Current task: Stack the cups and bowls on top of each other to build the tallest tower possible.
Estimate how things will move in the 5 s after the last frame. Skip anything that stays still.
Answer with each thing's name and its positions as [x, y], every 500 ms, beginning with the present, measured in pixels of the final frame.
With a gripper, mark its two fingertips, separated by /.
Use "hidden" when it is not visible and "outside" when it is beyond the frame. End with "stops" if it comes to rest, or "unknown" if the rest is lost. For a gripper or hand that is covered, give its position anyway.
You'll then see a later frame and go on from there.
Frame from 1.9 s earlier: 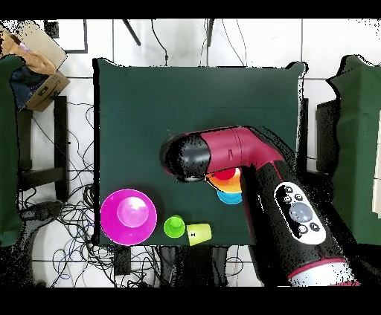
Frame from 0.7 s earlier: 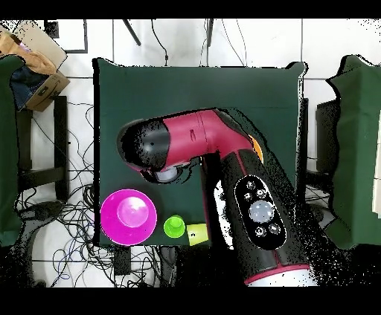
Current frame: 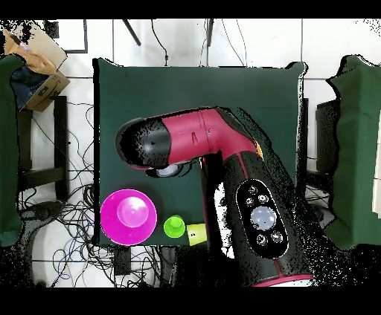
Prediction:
gripper: [163, 156]/[176, 151] [158, 159]/[170, 154] [155, 162]/[167, 157] [159, 155]/[172, 150] [165, 156]/[176, 151] [167, 162]/[179, 157] [164, 170]/[176, 166] [159, 168]/[172, 164] [144, 172]/[156, 168] [144, 175]/[155, 171] [161, 169]/[172, 166]

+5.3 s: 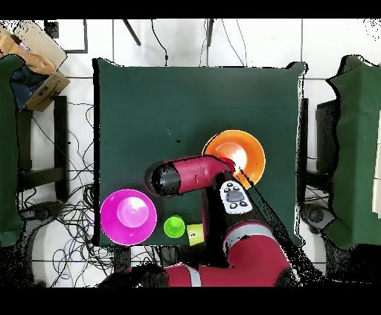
pink bowl: [129, 217] [129, 217] [129, 217] [129, 217] [129, 217] [129, 217] [129, 217] [129, 217] [130, 222] [130, 228] [129, 228]
gripper: [166, 172]/[177, 169] [157, 176]/[168, 173] [150, 184]/[162, 182] [146, 188]/[158, 186] [144, 194]/[155, 192] [145, 202]/[156, 199] [146, 209]/[157, 206] [147, 214]/[157, 211] [150, 219]/[159, 215] [150, 217]/[156, 215] [150, 217]/[156, 215]

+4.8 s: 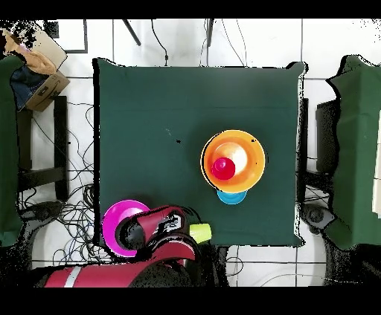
pink bowl: [130, 228] [128, 228] [121, 226] [112, 213] [121, 190] [172, 174] [213, 169] [213, 167] [209, 165] [212, 167] [222, 167]
gripper: [150, 217]/[156, 215] [149, 216]/[154, 214] [143, 220]/[143, 220] [143, 209]/[143, 209] [155, 191]/[155, 191] [212, 175]/[212, 175] [248, 174]/[248, 174] [249, 170]/[249, 170] [240, 163]/[240, 163] [244, 166]/[244, 166] [256, 167]/[256, 167]

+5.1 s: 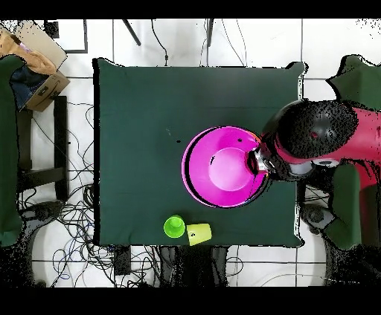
pink bowl: [224, 166] [217, 167] [197, 163] [168, 158] [172, 160] stops
gripper: [258, 167]/[258, 167] [255, 168]/[255, 168] [241, 171]/[254, 167] [239, 169]/[253, 165] [239, 170]/[253, 165] [219, 164]/[232, 158] [178, 154]/[192, 149] [170, 147]/[184, 142] [169, 146]/[182, 142] [156, 149]/[169, 145] [149, 151]/[162, 147]

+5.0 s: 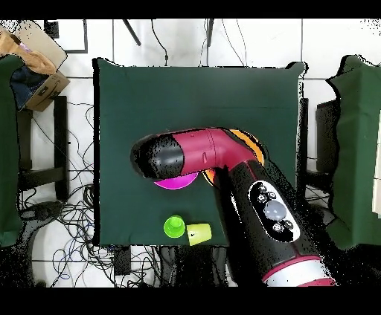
gripper: [149, 151]/[162, 147] [152, 147]/[165, 142] [165, 143]/[177, 139] [163, 149]/[175, 145] [153, 159]/[164, 154] [151, 167]/[161, 162] [158, 172]/[163, 170] [167, 175]/[167, 175] [170, 177]/[171, 177] [168, 176]/[178, 172] [164, 171]/[174, 167]

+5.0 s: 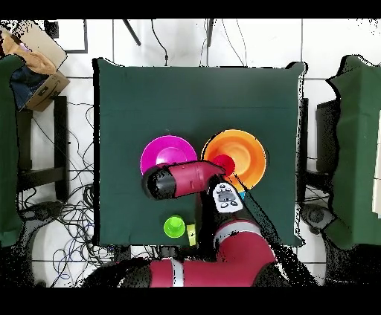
pink bowl: [168, 163] [168, 163] [168, 163] [168, 163] [168, 163] [168, 163] [175, 160] [177, 151] [180, 147] [190, 141] [193, 155]
orange bowl: [234, 160] [234, 160] [234, 160] [234, 160] [234, 160] [234, 160] [234, 160] [234, 160] [234, 160] [240, 159] [246, 159]
red cup: [223, 166] [223, 166] [223, 166] [223, 166] [223, 166] [223, 166] [223, 166] [223, 166] [223, 166] [229, 162] hidden
gripper: [163, 170]/[173, 167] [150, 170]/[161, 167] [144, 166]/[156, 162] [141, 171]/[152, 167] [136, 168]/[147, 165] [140, 160]/[151, 157] [150, 154]/[160, 151] [153, 154]/[163, 151] [156, 152]/[165, 150] [167, 146]/[168, 146] [168, 149]/[179, 149]

